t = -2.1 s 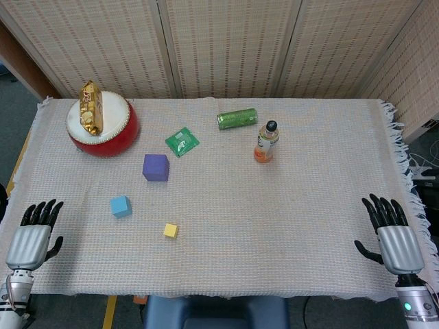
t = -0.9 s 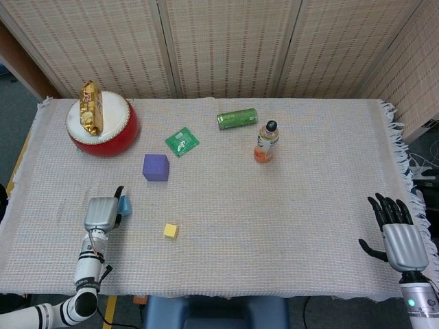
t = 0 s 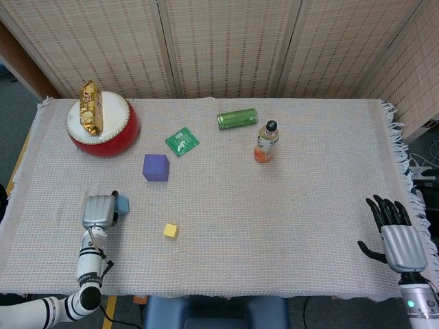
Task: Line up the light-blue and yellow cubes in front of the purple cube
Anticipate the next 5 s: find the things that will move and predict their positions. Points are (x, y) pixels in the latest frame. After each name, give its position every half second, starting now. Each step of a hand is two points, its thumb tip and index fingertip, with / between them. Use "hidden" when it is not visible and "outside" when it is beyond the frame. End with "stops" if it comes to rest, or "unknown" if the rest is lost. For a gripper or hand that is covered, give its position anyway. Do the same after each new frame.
light-blue cube: (119, 205) (130, 194) hidden hidden hidden hidden (155, 190) (155, 190) (158, 188) (165, 193) (165, 193)
left robot hand: (117, 214)/(116, 193) (128, 202)/(130, 182) (152, 202)/(155, 183) (154, 200)/(157, 181) (157, 199)/(160, 180) (157, 200)/(161, 181) (159, 202)/(163, 180) (156, 213)/(164, 187) (142, 223)/(150, 200) (147, 227)/(155, 204) (160, 231)/(169, 207)
right robot hand: (358, 241)/(366, 199) (357, 243)/(365, 200) (356, 245)/(363, 202) (354, 246)/(361, 204) (354, 247)/(359, 204) (354, 248)/(360, 205) (355, 249)/(360, 206) (354, 251)/(358, 207) (354, 252)/(358, 209) stops

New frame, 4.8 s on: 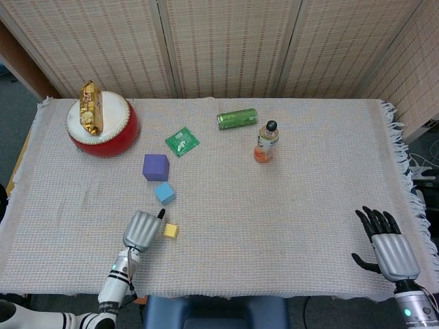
light-blue cube: (165, 193) (165, 193) (163, 193) (162, 189) (161, 190) (161, 190) (161, 188) (158, 184) stops
left robot hand: (155, 232)/(164, 209) (167, 230)/(177, 205) (156, 225)/(163, 202) (155, 223)/(162, 198) (153, 223)/(161, 199) (155, 225)/(164, 201) (156, 222)/(166, 195) (153, 221)/(162, 194) (157, 225)/(167, 200) (164, 215)/(174, 186) (161, 209)/(168, 185)

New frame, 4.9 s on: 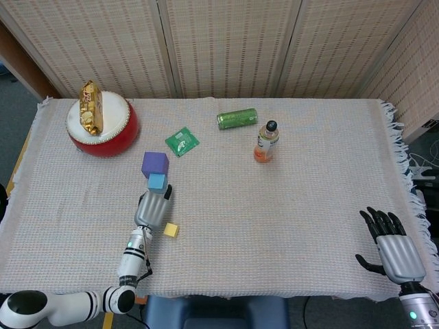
light-blue cube: (158, 184) (152, 183) (149, 182) stops
left robot hand: (163, 210)/(170, 185) (157, 208)/(161, 186) (154, 206)/(158, 185) (152, 204)/(156, 184) (155, 205)/(161, 183) (148, 212)/(154, 188) (142, 214)/(147, 190) (144, 213)/(151, 189) (146, 211)/(153, 189) (152, 211)/(160, 185) (157, 216)/(167, 190)

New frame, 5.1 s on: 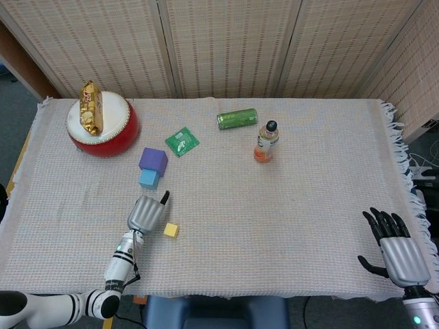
yellow cube: (171, 230) (171, 230) (171, 231) (170, 232) (157, 222) (146, 204) (146, 198) stops
left robot hand: (158, 217)/(168, 191) (149, 235)/(162, 205) (163, 241)/(175, 214) (165, 239)/(172, 222) (153, 228)/(158, 211) (143, 211)/(146, 196) (142, 204)/(146, 188) (142, 203)/(149, 186) (147, 211)/(157, 192) (147, 226)/(159, 204) (141, 228)/(153, 205)

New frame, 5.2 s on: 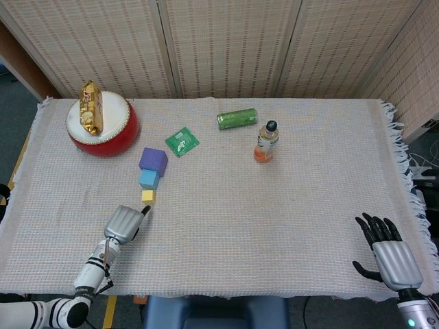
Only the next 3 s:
left robot hand: (138, 229)/(150, 206) (137, 228)/(150, 203) (137, 226)/(149, 201) (136, 223)/(147, 199) (137, 222)/(148, 199) (137, 221)/(147, 198) (139, 224)/(150, 200)

